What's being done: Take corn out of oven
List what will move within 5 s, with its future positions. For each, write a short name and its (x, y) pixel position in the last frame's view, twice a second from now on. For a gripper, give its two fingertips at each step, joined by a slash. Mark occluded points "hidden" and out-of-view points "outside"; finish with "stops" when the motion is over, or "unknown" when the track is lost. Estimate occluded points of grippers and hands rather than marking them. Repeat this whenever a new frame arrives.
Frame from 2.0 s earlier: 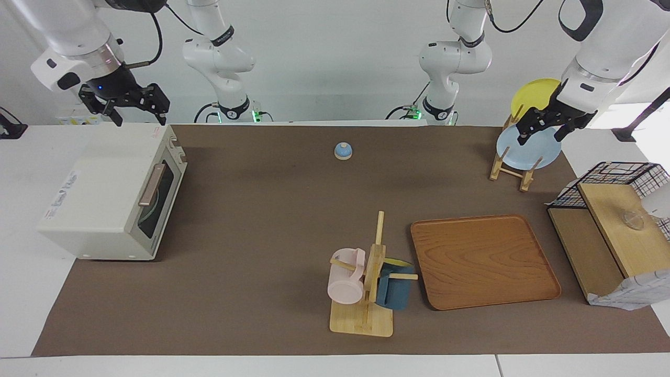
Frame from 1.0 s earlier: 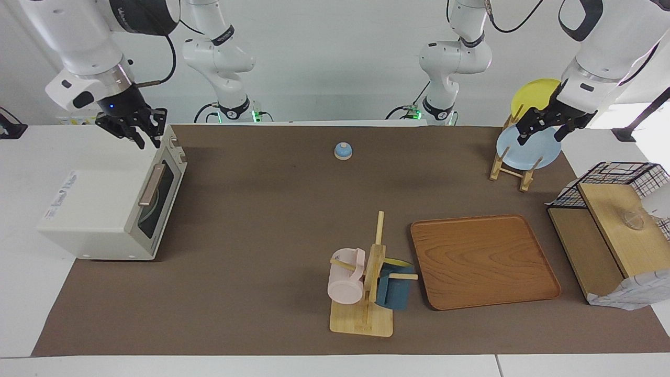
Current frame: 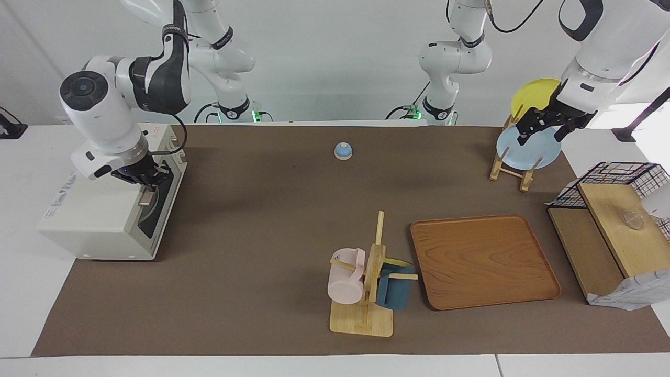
toaster oven door: (156, 202) (157, 202) (181, 208) (192, 215) stops
light green plate: hidden hidden (158, 204) (158, 204) (158, 204) (158, 204) (158, 204) (158, 205) (182, 204) (245, 202) (315, 206)
yellow corn cob: hidden hidden (148, 202) (148, 202) (148, 202) (148, 202) (148, 202) (149, 203) (178, 201) (244, 199) (314, 205)
robot's right gripper: (152, 188)/(153, 188) (156, 191)/(157, 191) (203, 214)/(203, 214) (219, 234)/(220, 234) (242, 235)/(246, 236) (197, 211)/(222, 215) (170, 210)/(194, 214) (179, 215)/(192, 216) (204, 205)/(206, 205) (300, 195)/(301, 195) (370, 207)/(371, 207)

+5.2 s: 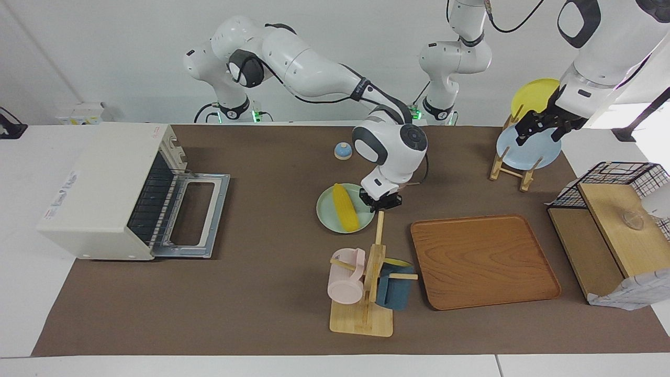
toaster oven door: (192, 215) (192, 215) (192, 215) (192, 215) (192, 215) (192, 215) (188, 211) (164, 203) (157, 202) stops
yellow corn cob: (344, 207) (344, 208) (344, 208) (344, 208) (350, 211) (405, 219) (460, 251) (474, 263) stops
robot's left gripper: (522, 141)/(554, 136) (493, 164)/(523, 157) (371, 194)/(396, 187) (336, 210)/(362, 203) (338, 213)/(353, 208) (413, 223)/(429, 218) (466, 258)/(482, 254) (468, 253)/(498, 247) (517, 185)/(551, 178) (528, 153)/(564, 150) (525, 154)/(560, 151)
robot's right gripper: (372, 211)/(374, 212) (338, 204)/(364, 209) (240, 199)/(266, 201) (237, 207)/(237, 207) (231, 217)/(231, 217) (227, 218)/(227, 218) (219, 214)/(219, 214) (173, 192)/(174, 192) (146, 186)/(155, 185) (114, 133)/(155, 131) (110, 120)/(151, 119)

